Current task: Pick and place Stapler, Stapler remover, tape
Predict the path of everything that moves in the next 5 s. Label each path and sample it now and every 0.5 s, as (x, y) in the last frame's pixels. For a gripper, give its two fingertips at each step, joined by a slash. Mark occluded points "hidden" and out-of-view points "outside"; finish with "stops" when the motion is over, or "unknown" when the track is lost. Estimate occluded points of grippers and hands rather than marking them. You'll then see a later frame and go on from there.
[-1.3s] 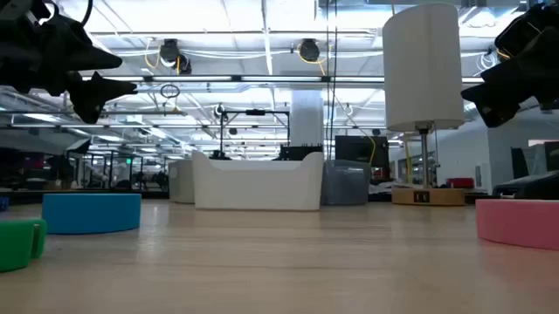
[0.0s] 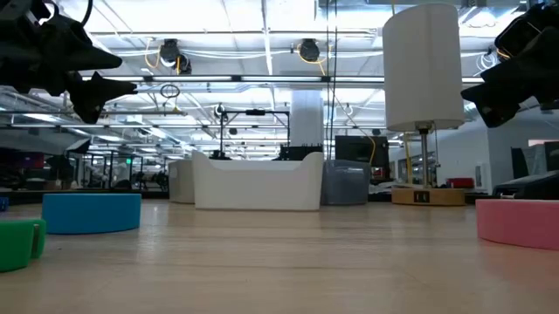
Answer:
robot's left gripper: (135, 85)/(123, 62) (135, 85)/(123, 63) (135, 85)/(123, 62) (135, 85)/(123, 62) (137, 88)/(128, 65) (137, 88)/(128, 64) (137, 89)/(128, 63) (136, 90)/(129, 62) (139, 94)/(136, 67) (140, 95)/(138, 71) (141, 95)/(138, 72)
robot's right gripper: (478, 105)/(462, 119) (478, 105)/(462, 119) (466, 95)/(452, 109) (461, 69)/(448, 86) (448, 38)/(438, 58) (453, 43)/(436, 62) (542, 127)/(515, 134) outside outside outside outside

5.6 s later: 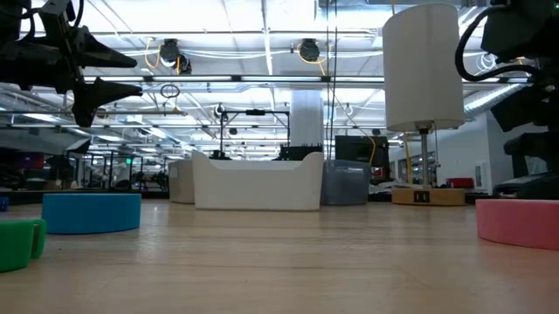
black stapler: (542, 190) (539, 191) (491, 134) (443, 110) (412, 98) (384, 90) (357, 88) (349, 83) (348, 88) (347, 94) (347, 95)
robot's left gripper: (142, 87)/(139, 64) (143, 66)/(138, 42) (168, 31)/(165, 7) (260, 9)/outside (322, 21)/(332, 8) (337, 40)/(348, 26) (327, 54)/(339, 40) (323, 59)/(334, 45) (321, 64)/(333, 48) (321, 71)/(332, 55) (314, 76)/(325, 61)
robot's right gripper: outside outside (542, 153)/(523, 158) (468, 126)/(457, 131) (449, 148)/(440, 149) (404, 109)/(399, 112) (388, 113)/(384, 115) (374, 100)/(373, 105) (375, 100)/(373, 105) (376, 117)/(373, 120) (375, 117)/(372, 119)

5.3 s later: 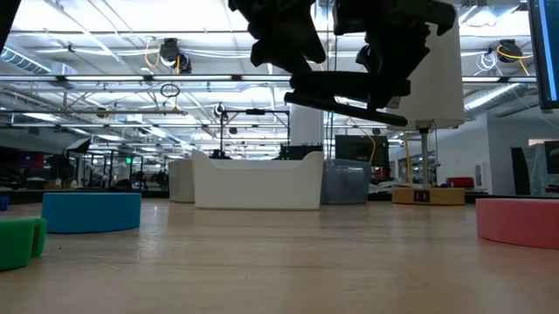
black stapler: (347, 95) (346, 95) (344, 94) (344, 94) (338, 81) (329, 65) (325, 70) (263, 104) (249, 84) (233, 121) (224, 156)
robot's left gripper: (312, 78)/(322, 64) (311, 79)/(320, 67) (310, 80)/(322, 65) (312, 78)/(324, 60) (309, 86)/(319, 69) (314, 85)/(324, 68) (309, 88)/(317, 75) (243, 109)/(251, 107) (228, 75)/(238, 74) (221, 128)/(230, 128) (208, 155)/(217, 155)
robot's right gripper: (376, 117)/(372, 119) (376, 117)/(371, 118) (373, 116)/(369, 117) (374, 116)/(369, 117) (357, 89)/(353, 93) (358, 86)/(353, 92) (362, 87)/(355, 95) (383, 89)/(374, 96) (385, 84)/(377, 92) (384, 93)/(379, 96) (372, 99)/(371, 99)

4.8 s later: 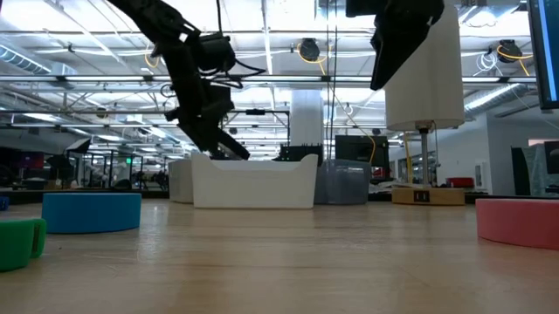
black stapler: (224, 150) (224, 166) (224, 171) hidden hidden hidden hidden hidden hidden hidden hidden
robot's left gripper: (207, 150)/(216, 151) (213, 168)/(222, 168) (212, 170)/(221, 171) (207, 170)/(216, 172) (202, 184)/(215, 188) (217, 136)/(229, 134) (241, 106)/(247, 98) (206, 116)/(211, 106) (211, 105)/(218, 97) (221, 104)/(228, 97) (224, 107)/(228, 102)
robot's right gripper: (375, 97)/(374, 98) (370, 98)/(369, 99) (369, 99)/(369, 100) (369, 100)/(369, 100) (368, 100)/(369, 101) (368, 100)/(369, 101) (375, 102)/(373, 102) (464, 96)/(453, 104) outside outside outside

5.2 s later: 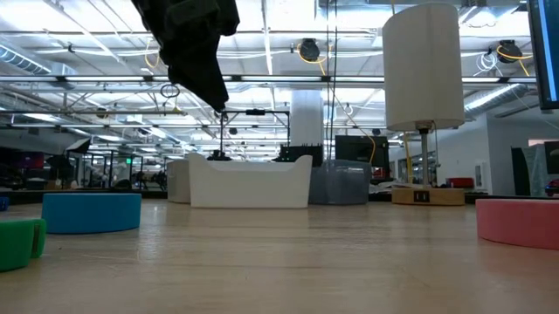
robot's left gripper: (225, 108)/(228, 103) (234, 103)/(237, 97) (235, 102)/(239, 96) (236, 102)/(239, 96) (236, 102)/(240, 95) (236, 101)/(240, 95) (236, 101)/(240, 95) (237, 104)/(240, 99) stops

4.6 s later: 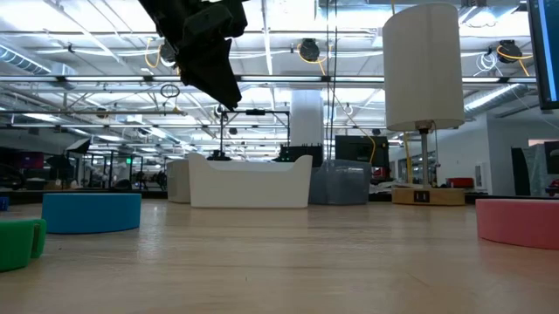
mint green stapler: hidden hidden hidden hidden hidden hidden hidden (519, 104) (413, 98) (344, 89) (322, 88)
robot's left gripper: (237, 107)/(241, 102) (237, 107)/(241, 102) (238, 106)/(242, 102) (238, 106)/(242, 102) (238, 106)/(242, 102) (238, 106)/(242, 102) (258, 87)/(261, 78) (267, 77)/(270, 66) (277, 63)/(281, 49) (279, 52)/(281, 38) (289, 59)/(293, 43)
robot's right gripper: outside outside outside outside outside outside outside (523, 105)/(528, 116) (404, 102)/(407, 111) (339, 89)/(342, 98) (321, 90)/(323, 99)

